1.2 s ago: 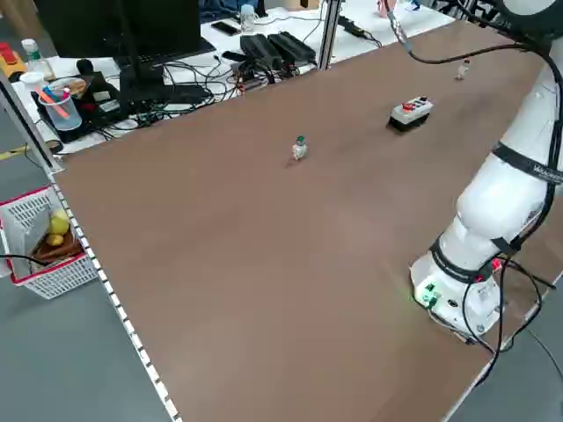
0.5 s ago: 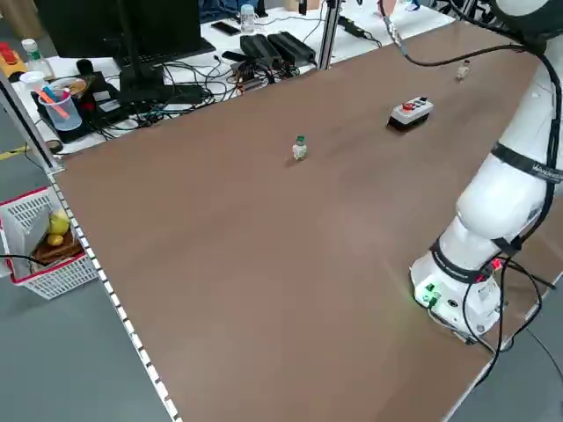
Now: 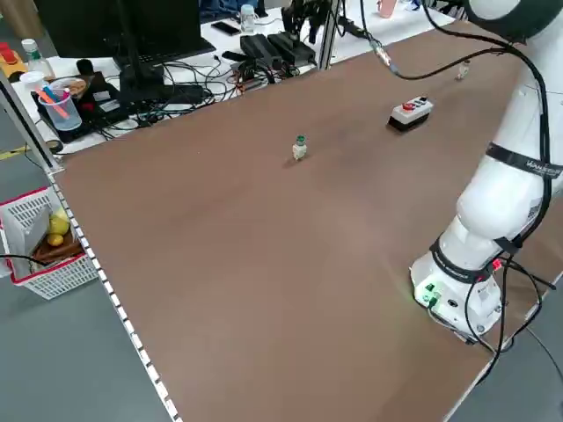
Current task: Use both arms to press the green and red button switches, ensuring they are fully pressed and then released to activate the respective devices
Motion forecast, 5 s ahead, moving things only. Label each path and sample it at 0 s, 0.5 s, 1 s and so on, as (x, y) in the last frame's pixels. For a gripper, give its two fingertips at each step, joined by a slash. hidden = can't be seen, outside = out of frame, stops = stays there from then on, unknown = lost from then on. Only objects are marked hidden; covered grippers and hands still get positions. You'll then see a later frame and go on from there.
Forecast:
black robot gripper: (296, 43)/(312, 43) (300, 77)/(310, 77) (303, 112)/(307, 112) (302, 126)/(305, 126) (299, 134)/(303, 134) (299, 136)/(303, 136) (299, 138)/(303, 138) stops

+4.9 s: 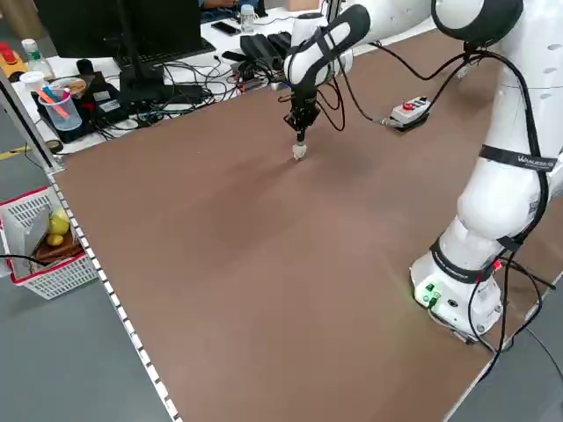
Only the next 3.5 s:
black robot gripper: (299, 142)/(303, 142) (299, 142)/(303, 142) (299, 136)/(303, 136) (299, 127)/(303, 127) (299, 118)/(303, 118) outside outside outside

